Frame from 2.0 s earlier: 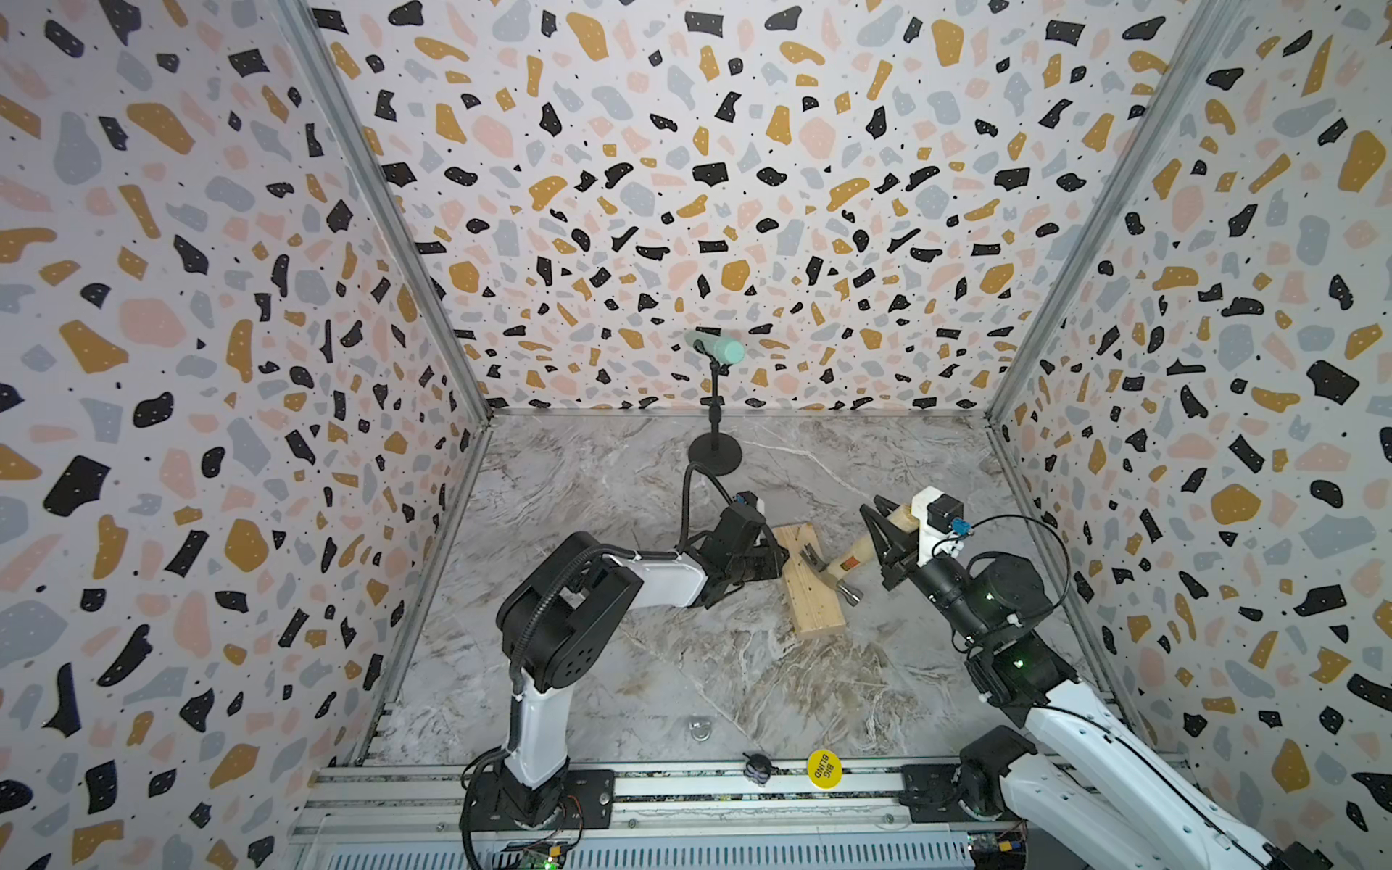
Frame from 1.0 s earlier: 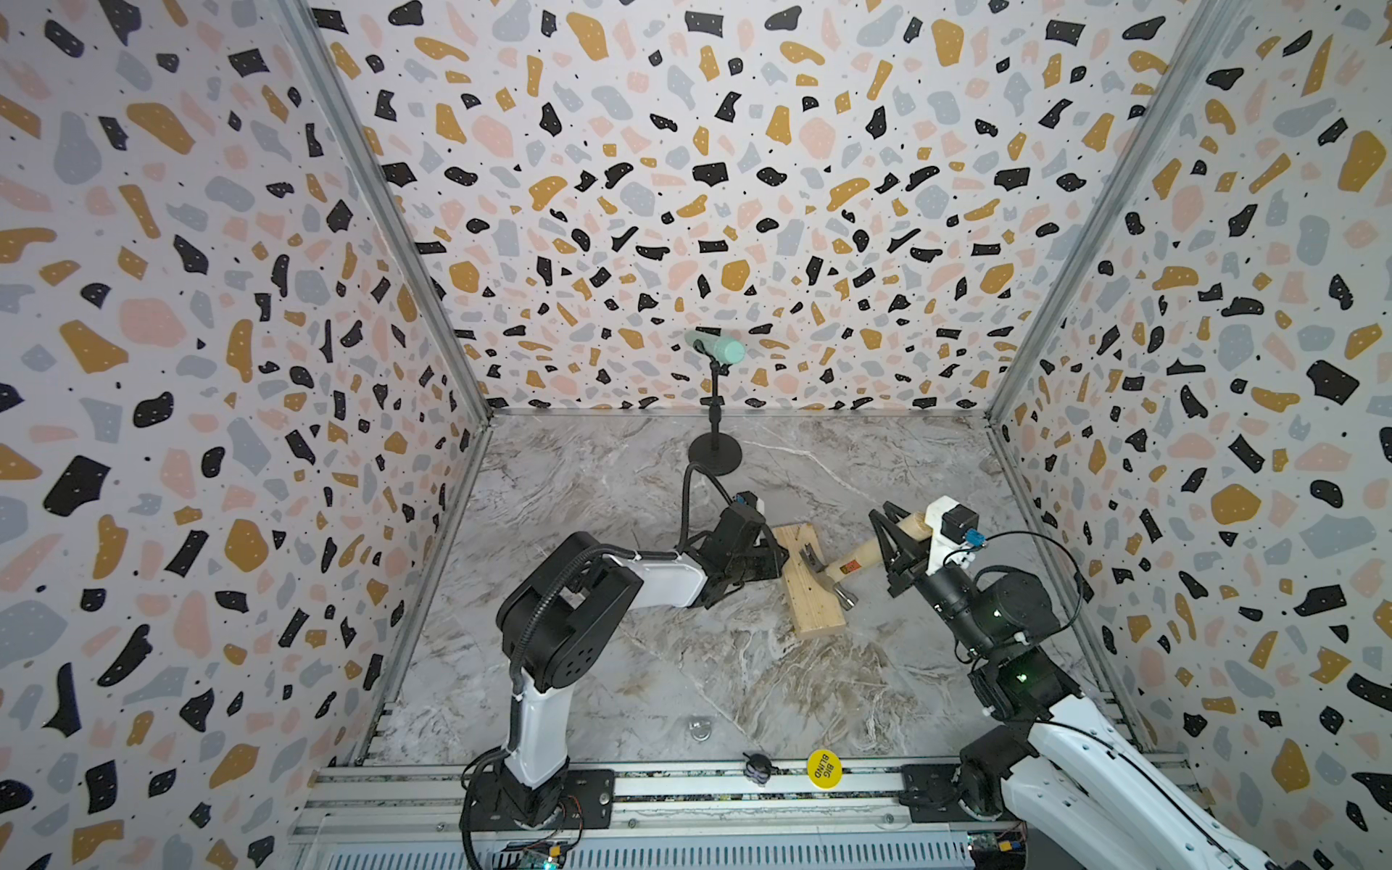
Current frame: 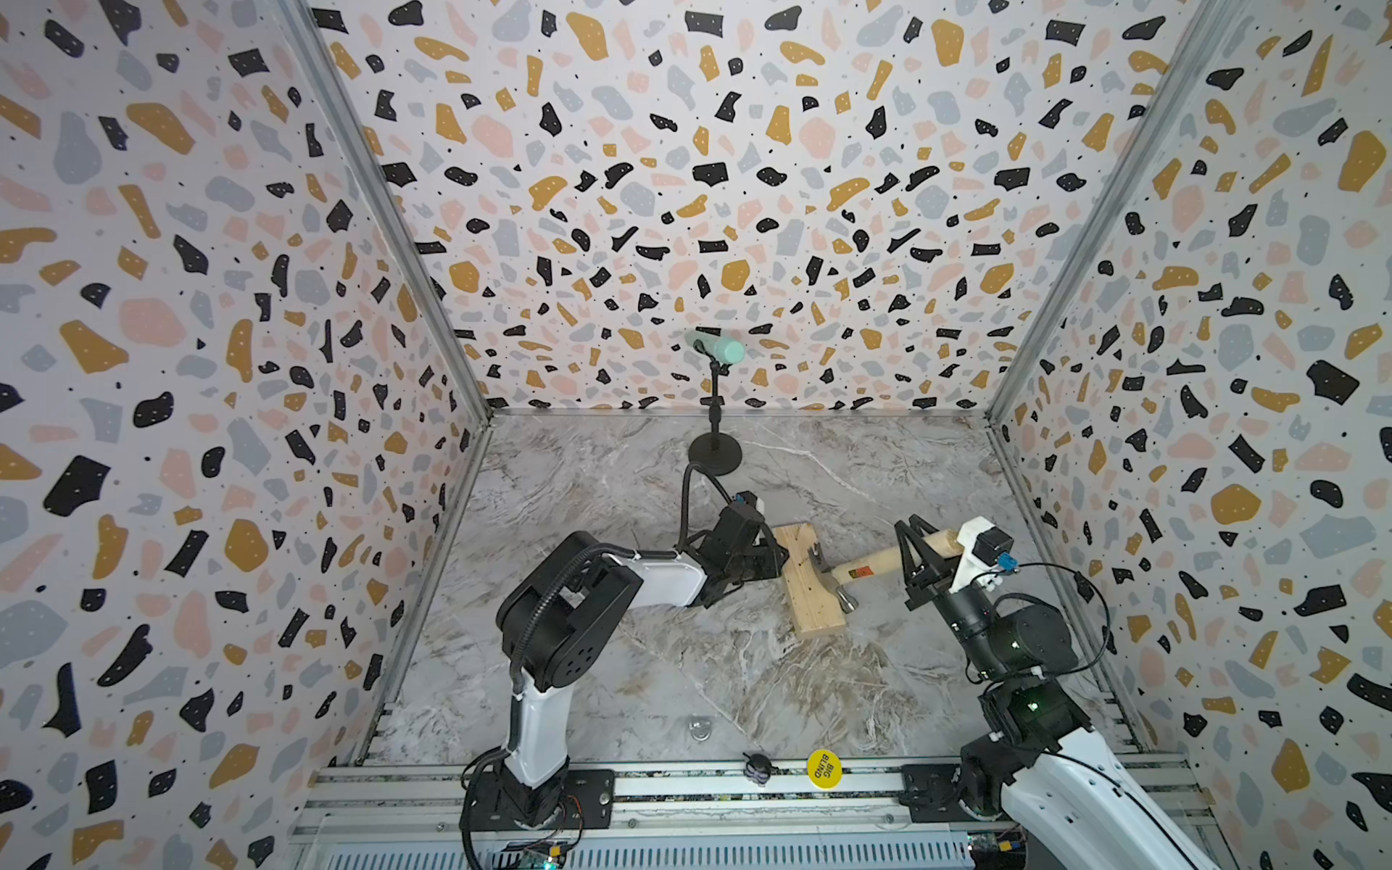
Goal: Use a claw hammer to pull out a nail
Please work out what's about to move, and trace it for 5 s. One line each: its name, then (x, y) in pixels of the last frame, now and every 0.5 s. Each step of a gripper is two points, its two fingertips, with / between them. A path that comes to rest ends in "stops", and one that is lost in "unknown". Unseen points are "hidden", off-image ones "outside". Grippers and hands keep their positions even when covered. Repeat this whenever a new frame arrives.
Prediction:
claw hammer with wooden handle: (868, 568) (875, 575) (892, 589) (891, 574) (875, 555) (859, 551) (845, 548) stops
robot's left gripper: (777, 561)/(785, 560) (777, 560)/(786, 560) (776, 561)/(784, 560) (763, 566)/(774, 566) (750, 539)/(768, 542) (733, 533)/(751, 538) (728, 550)/(746, 560) (741, 566)/(757, 578) (760, 585)/(774, 598) stops
robot's right gripper: (897, 524)/(909, 518) (898, 521)/(910, 516) (905, 510)/(918, 504) (902, 482)/(914, 475) (868, 455)/(878, 449) (860, 443)/(867, 441) (847, 448)/(853, 447) stops

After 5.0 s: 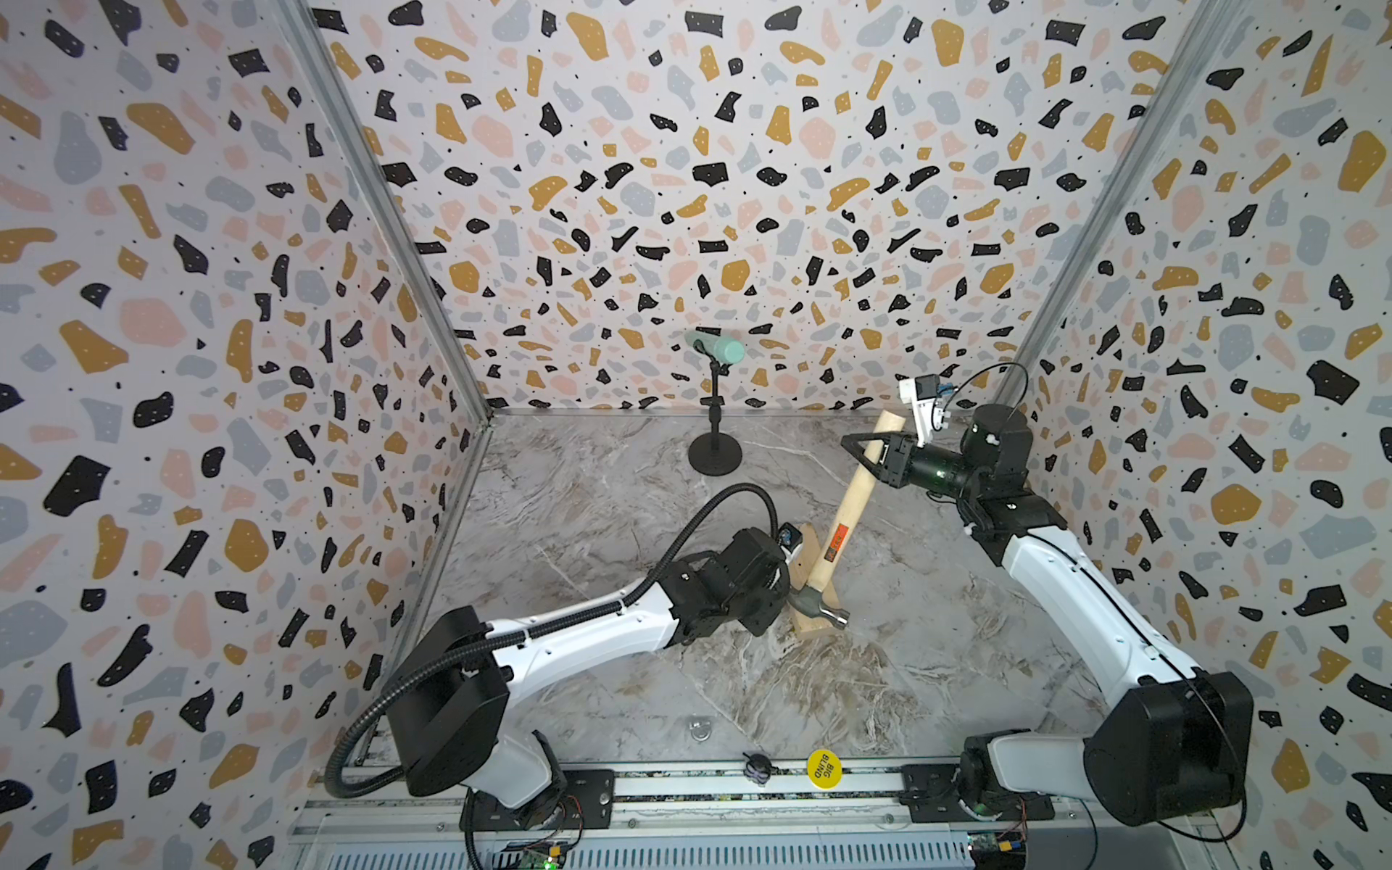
robot's left gripper: (766, 585)/(776, 595) (769, 587)/(776, 593) (771, 589)/(772, 589) (767, 583)/(768, 583) (739, 560)/(740, 560) (708, 554)/(709, 555) (696, 565)/(697, 565) stops
robot's right gripper: (843, 440)/(848, 439) (843, 438)/(848, 437) (844, 436)/(849, 436) (844, 443)/(848, 443) (846, 447)/(852, 446) (830, 443)/(838, 440) (813, 459)/(823, 454) stops

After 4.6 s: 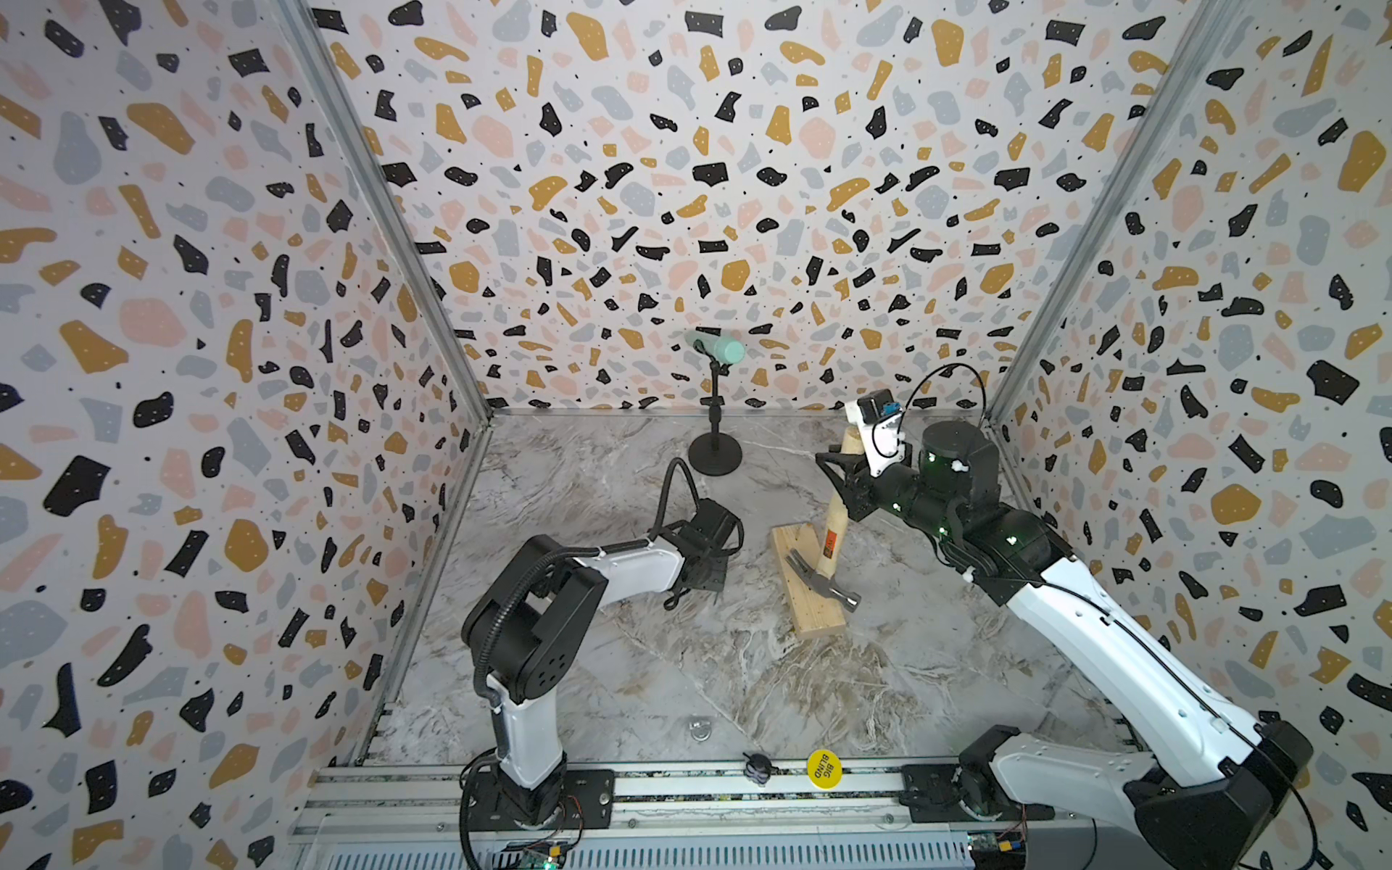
claw hammer with wooden handle: (833, 539) (834, 537) (835, 534) (835, 533) (833, 532) (831, 525) (831, 518) stops
robot's left gripper: (702, 571)/(703, 571) (699, 570)/(705, 571) (706, 547)/(716, 548) (739, 537)/(751, 537) (762, 554)/(774, 553) (780, 571)/(792, 570) stops
robot's right gripper: (816, 457)/(828, 451) (817, 457)/(828, 450) (817, 457)/(829, 450) (814, 458)/(826, 451) (808, 461)/(819, 454) (807, 458)/(819, 451) (808, 448)/(820, 442) (809, 443)/(821, 437) (805, 434)/(816, 429) (805, 431)/(817, 425) (818, 438)/(830, 433)

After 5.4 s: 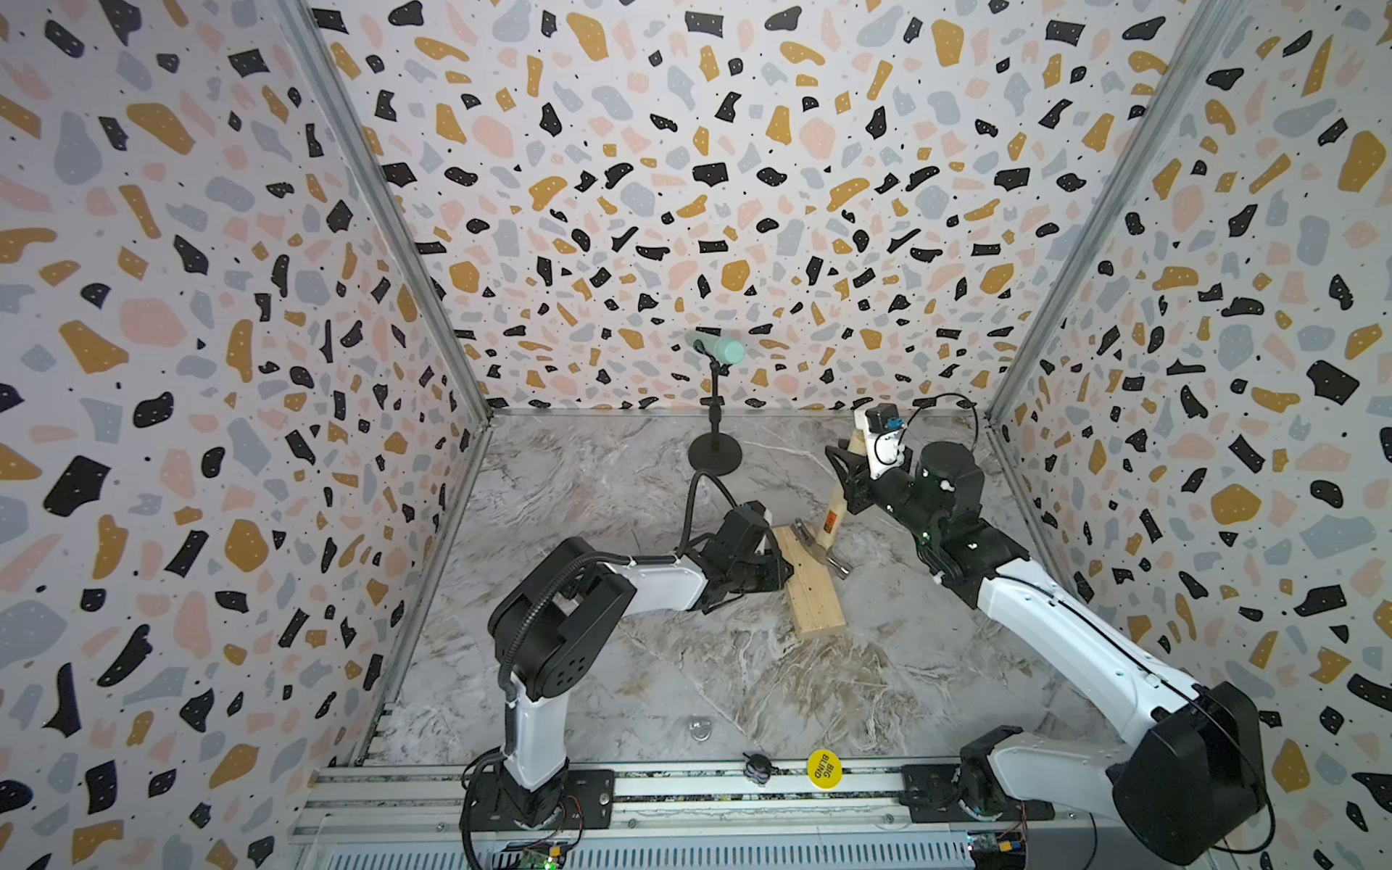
claw hammer with wooden handle: (835, 518) (838, 522) (842, 526) (843, 528) (844, 529) (847, 533) (849, 536) (852, 541) (860, 546) stops
robot's right gripper: (829, 448)/(841, 442) (839, 457)/(850, 451) (844, 464)/(855, 458) (845, 467)/(857, 461) (848, 471)/(859, 465) (854, 478)/(865, 472) (857, 484)/(868, 478) (866, 493)/(878, 487) (880, 499)/(892, 494) stops

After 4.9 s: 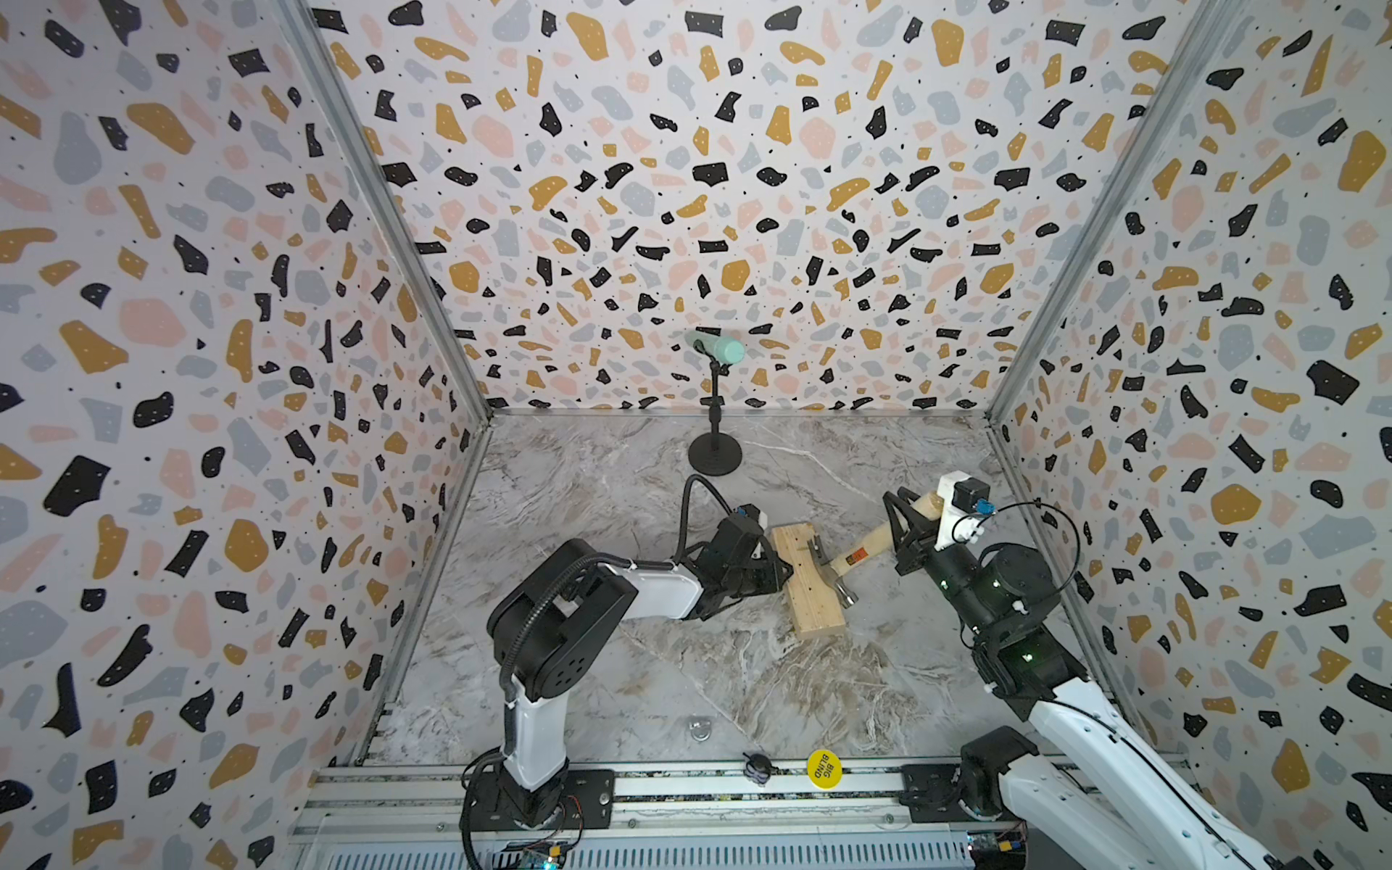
claw hammer with wooden handle: (863, 550) (879, 555) (887, 549) (880, 539) (858, 541) (844, 540) (838, 538) stops
robot's left gripper: (783, 575)/(790, 575) (782, 576)/(789, 575) (773, 579)/(785, 579) (758, 571)/(774, 573) (741, 557)/(758, 562) (741, 559)/(757, 568) (751, 569)/(766, 580) (755, 576)/(768, 586) stops
robot's right gripper: (887, 494)/(899, 490) (897, 475)/(909, 471) (898, 452)/(910, 447) (883, 444)/(894, 441) (859, 447)/(868, 445) (844, 448)/(852, 446) (841, 444)/(848, 442) stops

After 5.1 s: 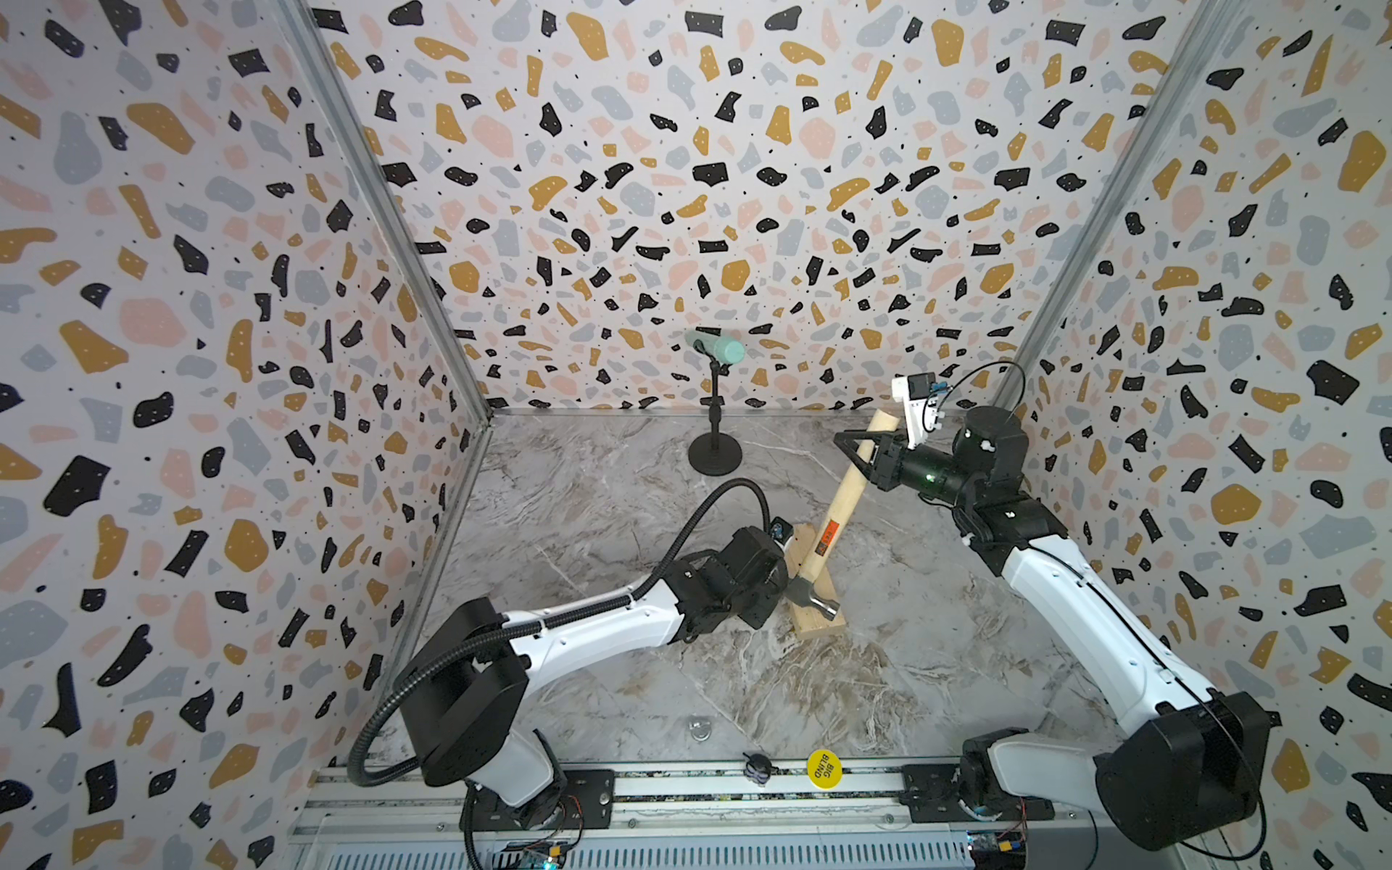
robot's left gripper: (763, 583)/(765, 584) (764, 583)/(765, 583) (763, 580)/(764, 581) (746, 565)/(747, 566) (716, 554)/(717, 554) (688, 569)/(689, 569) (685, 588)/(686, 588) stops
robot's right gripper: (837, 436)/(843, 434) (836, 436)/(843, 434) (836, 436)/(843, 435) (838, 438)/(845, 436) (837, 443)/(846, 439) (826, 453)/(837, 448) stops

